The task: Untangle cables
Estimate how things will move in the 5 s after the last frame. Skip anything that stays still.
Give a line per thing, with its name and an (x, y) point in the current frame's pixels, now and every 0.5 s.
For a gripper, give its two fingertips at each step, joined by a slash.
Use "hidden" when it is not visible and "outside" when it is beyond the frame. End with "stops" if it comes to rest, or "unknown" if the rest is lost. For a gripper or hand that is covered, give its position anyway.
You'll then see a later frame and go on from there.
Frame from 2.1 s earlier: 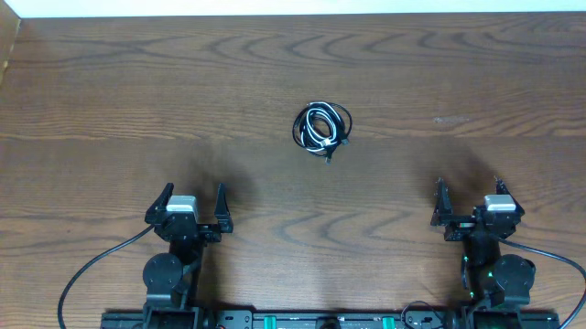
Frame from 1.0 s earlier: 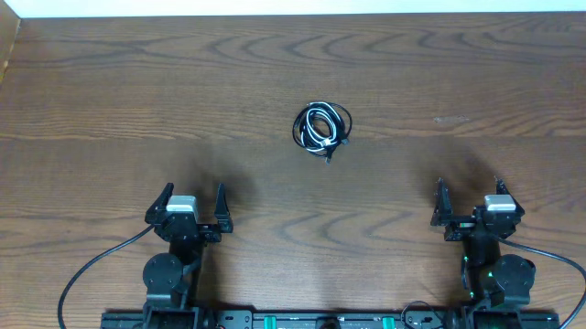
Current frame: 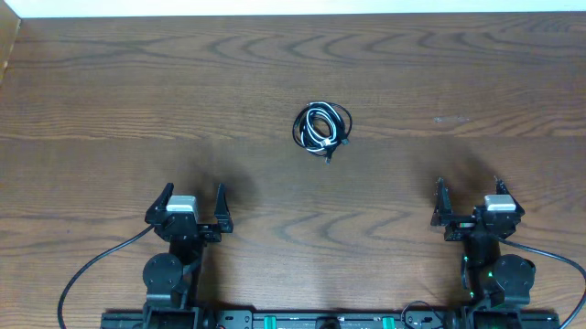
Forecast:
robot's left gripper: (177, 184)/(225, 187) (177, 184)/(225, 187) (195, 179)/(240, 188) (193, 165)/(241, 173) (215, 153)/(259, 155) (208, 156)/(251, 145) (214, 162)/(255, 144) (230, 169)/(270, 152) (233, 153)/(273, 139) (263, 161)/(302, 149) (282, 152)/(320, 143)

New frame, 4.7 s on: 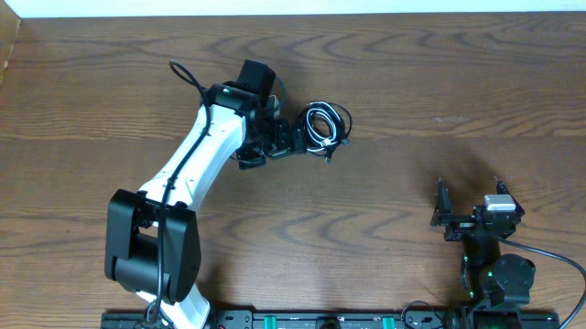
robot's left gripper: (270, 161)/(309, 150) (285, 150)/(324, 142) (286, 153)/(324, 141) (293, 142)/(328, 130) (298, 129)/(328, 116) (306, 132)/(332, 121) (313, 135)/(323, 131) (321, 116)/(323, 116) (327, 100)/(328, 100) (322, 97)/(324, 96) (322, 97)/(324, 96)

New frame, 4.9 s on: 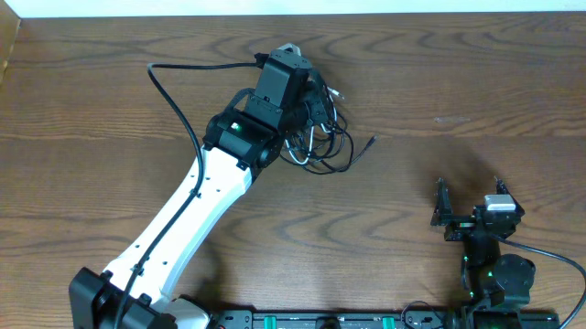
white cable: (313, 124) (314, 125) (314, 125) (314, 125) (313, 120) (309, 107) (305, 105) (317, 139) (330, 148) (336, 150) (336, 150)
black cable: (320, 137) (320, 135) (320, 133) (320, 133) (319, 128) (315, 116) (311, 113) (307, 137) (309, 140) stops
second black cable: (316, 133) (316, 133) (316, 133) (316, 133) (314, 127) (311, 114) (306, 112) (306, 139) (311, 146) stops
robot's left gripper: (322, 97)/(324, 96) (322, 97)/(324, 96) (322, 97)/(324, 96) (322, 97)/(324, 97) (322, 98)/(324, 97) (323, 92)/(325, 91) (309, 74)/(311, 73) (314, 88)/(323, 85) (296, 127)/(321, 121) (335, 144)/(359, 141) (343, 148)/(365, 146)

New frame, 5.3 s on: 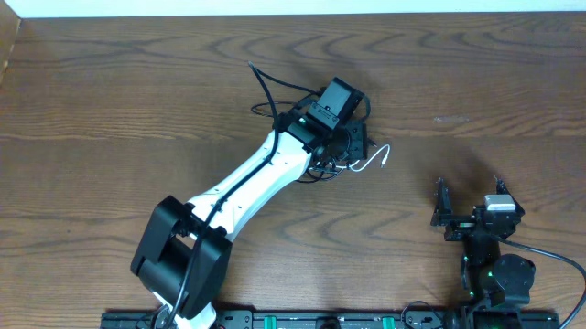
white cable: (336, 150) (328, 154) (320, 158) (311, 162) (316, 169) (305, 159) (290, 146) (290, 150) (292, 160) (303, 154) (398, 99)
black cable: (311, 141) (312, 144) (313, 148) (313, 152) (318, 161) (307, 155) (292, 146) (296, 148) (297, 154) (294, 154) (404, 96)
second black cable: (315, 147) (315, 147) (314, 147) (314, 146) (316, 146) (306, 133) (293, 117) (296, 115) (298, 121) (299, 128) (334, 110)
robot's left gripper: (349, 147)/(371, 146) (354, 148)/(356, 148) (360, 102)/(361, 102) (359, 89)/(361, 90) (341, 84)/(343, 84) (289, 37)/(291, 37) (303, 22)/(304, 21) (319, 18)/(320, 17) (321, 20)/(322, 19) (314, 47)/(315, 46) (234, 101)/(248, 92)
robot's right gripper: (441, 184)/(494, 182) (441, 184)/(494, 182) (441, 184)/(494, 182) (423, 188)/(469, 180) (415, 203)/(447, 175) (402, 182)/(437, 159) (370, 166)/(381, 137) (332, 142)/(355, 119) (325, 148)/(349, 129) (333, 127)/(333, 127) (398, 36)/(398, 36)

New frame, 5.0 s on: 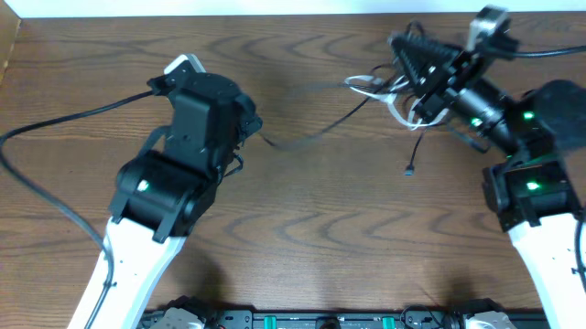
white cable: (398, 99) (386, 135) (367, 122) (347, 109) (332, 101) (338, 111) (335, 116) (320, 85) (328, 112) (345, 99) (342, 103)
black cable: (404, 96) (375, 146) (364, 137) (353, 127) (345, 121) (346, 125) (344, 126) (340, 110) (341, 119) (346, 114) (348, 119)
second black cable: (334, 110) (364, 151) (339, 131) (313, 110) (294, 95) (297, 98) (298, 99) (297, 88) (300, 95) (309, 90) (310, 94)
robot's left gripper: (234, 101)/(248, 92) (233, 130)/(258, 116) (228, 145)/(263, 125) (234, 150)/(269, 131) (230, 152)/(274, 128) (230, 152)/(274, 128) (230, 152)/(274, 128) (231, 153)/(276, 128) (266, 146)/(310, 132) (286, 125)/(330, 123) (306, 107)/(349, 109)
robot's right gripper: (398, 36)/(398, 36) (385, 10)/(385, 10) outside outside outside (333, 29)/(333, 29) outside outside outside outside outside

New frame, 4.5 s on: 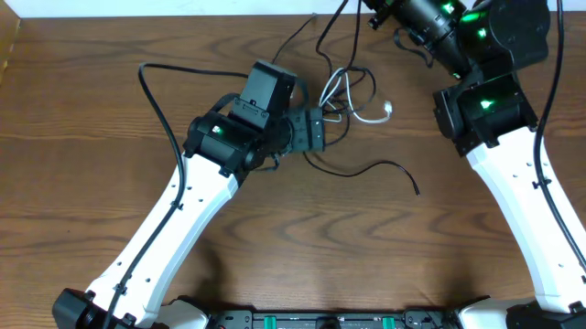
white cable: (345, 99) (342, 103) (338, 107) (335, 108) (334, 98) (326, 102) (302, 133) (312, 158) (333, 151) (332, 126) (325, 121)
black cable: (346, 114) (348, 119) (351, 125) (352, 130) (349, 136) (345, 145) (331, 158) (340, 178) (353, 176) (343, 165) (332, 167)
second black cable: (309, 90) (310, 94) (310, 99) (309, 103) (303, 109) (298, 108) (286, 116) (284, 138) (295, 149) (292, 130) (290, 127)
robot's left gripper: (286, 125)/(330, 123) (306, 107)/(349, 109) (330, 103)/(334, 103) (333, 104)/(335, 104) (334, 88)/(335, 88) (332, 83)/(334, 82) (286, 115)/(288, 114) (324, 133)/(325, 132) (351, 134)/(353, 133) (339, 99)/(340, 98) (330, 94)/(331, 92)
robot's right gripper: outside outside outside outside (402, 24)/(417, 52) (336, 94)/(373, 93) (379, 77)/(417, 78) (339, 112)/(375, 99) (353, 119)/(393, 100) (341, 121)/(375, 108) (335, 128)/(363, 112)

